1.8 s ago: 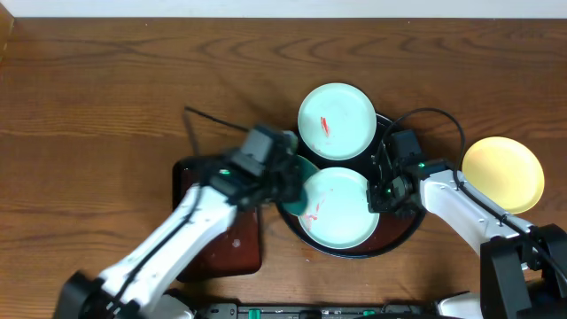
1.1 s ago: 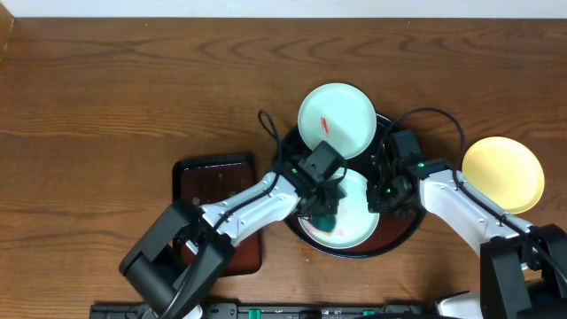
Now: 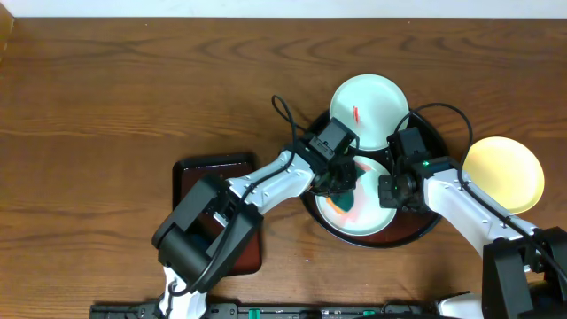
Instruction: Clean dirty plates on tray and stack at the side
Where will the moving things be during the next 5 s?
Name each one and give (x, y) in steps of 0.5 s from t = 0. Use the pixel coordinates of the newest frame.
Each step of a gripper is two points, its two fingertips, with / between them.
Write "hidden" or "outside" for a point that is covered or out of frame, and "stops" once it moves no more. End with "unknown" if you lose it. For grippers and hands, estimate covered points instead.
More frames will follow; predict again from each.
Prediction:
green and yellow sponge: (346, 188) (367, 200) (357, 205) (327, 198) (318, 195) (342, 194) (348, 208) (324, 205) (288, 184) (229, 192) (211, 203)
pale green plate: (355, 195) (358, 197) (352, 198) (344, 197) (339, 194) (341, 196) (344, 198) (344, 198) (346, 197) (357, 186) (370, 174)
robot's left gripper: (352, 186)/(354, 186) (378, 198)/(380, 198) (362, 203)/(364, 203) (319, 198)/(321, 197) (307, 184)/(309, 184) (352, 193)/(354, 193) (354, 205)/(356, 205) (319, 197)/(321, 197) (294, 172)/(296, 172) (223, 174)/(225, 173) (206, 193)/(208, 192)
robot's right gripper: (394, 197)/(394, 197) (395, 196)/(395, 196) (390, 197)/(390, 197) (384, 199)/(384, 199) (377, 199)/(377, 199) (381, 198)/(381, 198) (382, 198)/(382, 198) (382, 198)/(382, 198) (383, 198)/(383, 198) (399, 165)/(399, 165) (404, 158)/(404, 158)

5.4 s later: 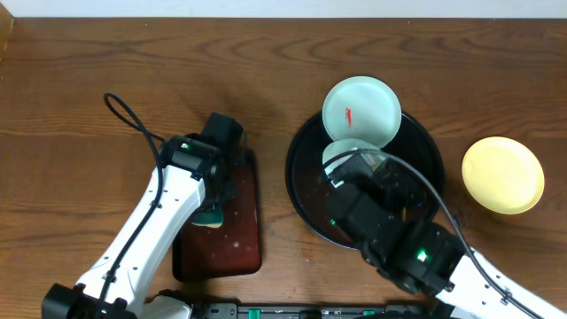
pale green plate: (363, 173) (366, 172) (368, 171) (368, 171) (368, 171) (366, 172) (373, 170) (376, 171) (408, 160) (475, 165) (506, 173)
robot's right gripper: (390, 161)/(390, 161) (391, 160)/(391, 160) (393, 159)/(393, 159) (393, 159)/(393, 159) (393, 159)/(393, 159) (392, 159)/(392, 159) (395, 160)/(395, 160) (391, 166)/(391, 166) (439, 161)/(439, 161) (533, 183)/(533, 183) (527, 163)/(541, 180)

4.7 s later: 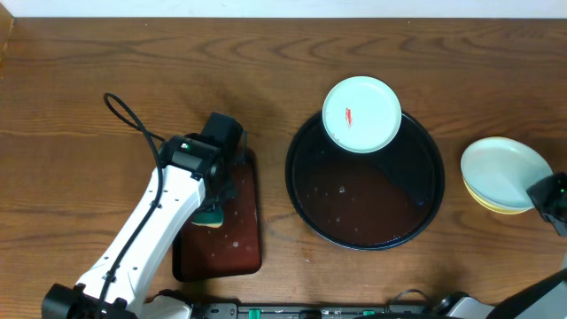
green and yellow sponge: (211, 203) (211, 203) (211, 203) (211, 203) (211, 203) (211, 202) (213, 200) (218, 202) (224, 215) (228, 215) (231, 207)
pale green plate: (361, 114) (361, 114) (361, 114) (362, 119) (365, 147) (366, 184) stops
rectangular black water tray: (217, 216) (217, 216) (217, 216) (217, 216) (217, 216) (217, 216) (217, 216) (217, 216) (218, 218) (223, 226) (222, 229)
robot's left gripper: (207, 192)/(210, 190) (207, 192)/(210, 190) (207, 192)/(210, 190) (207, 192)/(210, 190) (207, 192)/(210, 191) (207, 192)/(210, 191) (207, 192)/(209, 191) (216, 192)/(218, 192) (222, 206)/(224, 205) (228, 202)/(230, 201) (222, 216)/(224, 216)
robot's right gripper: (545, 202)/(545, 202) (483, 134)/(500, 146) (399, 121)/(419, 120) (395, 117)/(395, 117) (411, 152)/(411, 152) (396, 183)/(410, 187) (401, 180)/(409, 181) (402, 185)/(402, 185) stops

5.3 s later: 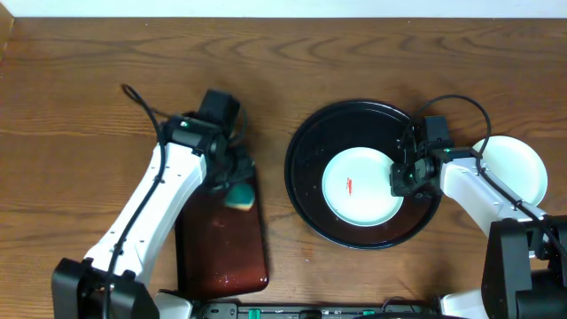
green and yellow sponge: (238, 186) (295, 191) (351, 197) (331, 186) (338, 188) (365, 193) (343, 187) (327, 181) (353, 188) (335, 189) (285, 185)
pale green plate: (362, 186) (361, 186) (361, 186) (358, 185) (353, 183) (354, 183) (351, 183) (348, 183) (350, 184) stops
robot's left gripper: (240, 174)/(242, 174) (327, 164)/(329, 164) (354, 192)/(356, 192) (325, 183)/(327, 183) (342, 178)/(344, 178) (374, 188)/(376, 188) (321, 183)/(323, 183) (327, 172)/(329, 171) (364, 184)/(366, 184) (333, 189)/(335, 188) (297, 164)/(300, 164)
robot's right gripper: (400, 185)/(400, 185) (397, 183)/(397, 183) (396, 184)/(396, 184) (395, 185)/(395, 185) (391, 186)/(391, 186) (392, 186)/(392, 186) (390, 186)/(390, 186) stops

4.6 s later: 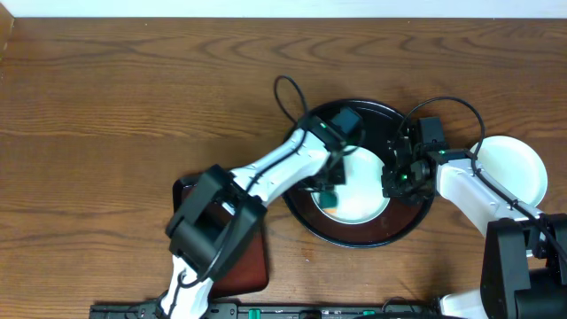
green and yellow sponge: (329, 189) (274, 184) (237, 195) (226, 217) (223, 219) stops
pale green plate: (350, 185) (352, 187) (359, 184) (368, 181) (369, 177) (375, 168) (381, 165) stops
robot's left gripper: (320, 184)/(322, 184) (287, 161)/(289, 160) (227, 193)/(230, 192) (223, 204)/(227, 203) (206, 208)/(229, 201) (192, 194)/(223, 182) stops
robot's right gripper: (388, 187)/(388, 187) (388, 188)/(388, 188) (398, 171)/(398, 171) (407, 168)/(407, 168) (405, 166)/(405, 166) (405, 157)/(405, 157) stops

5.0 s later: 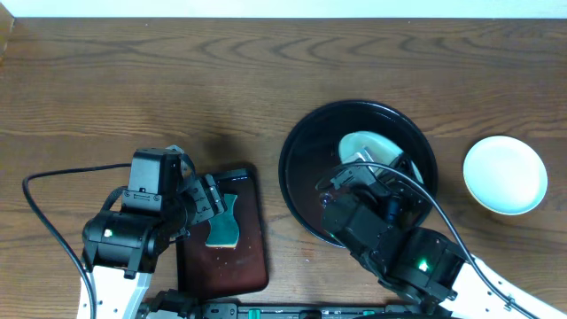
pale green plate: (380, 168) (384, 171) (429, 154) (487, 171) (508, 175) stops
robot's left gripper: (189, 195)/(222, 182) (189, 195)/(222, 182) (189, 195)/(222, 182) (189, 195)/(222, 182) (189, 195)/(222, 182) (189, 195)/(222, 182) (189, 194)/(222, 182) (189, 194)/(222, 182) (189, 194)/(222, 182) (189, 194)/(222, 182) (182, 183)/(215, 171)
robot's right gripper: (406, 156)/(406, 156) (412, 163)/(412, 163) (474, 160)/(474, 160) (552, 193)/(552, 193) (512, 138)/(532, 163) (406, 180)/(445, 173) (409, 223)/(459, 201) (409, 208)/(461, 195) (400, 188)/(448, 176) stops

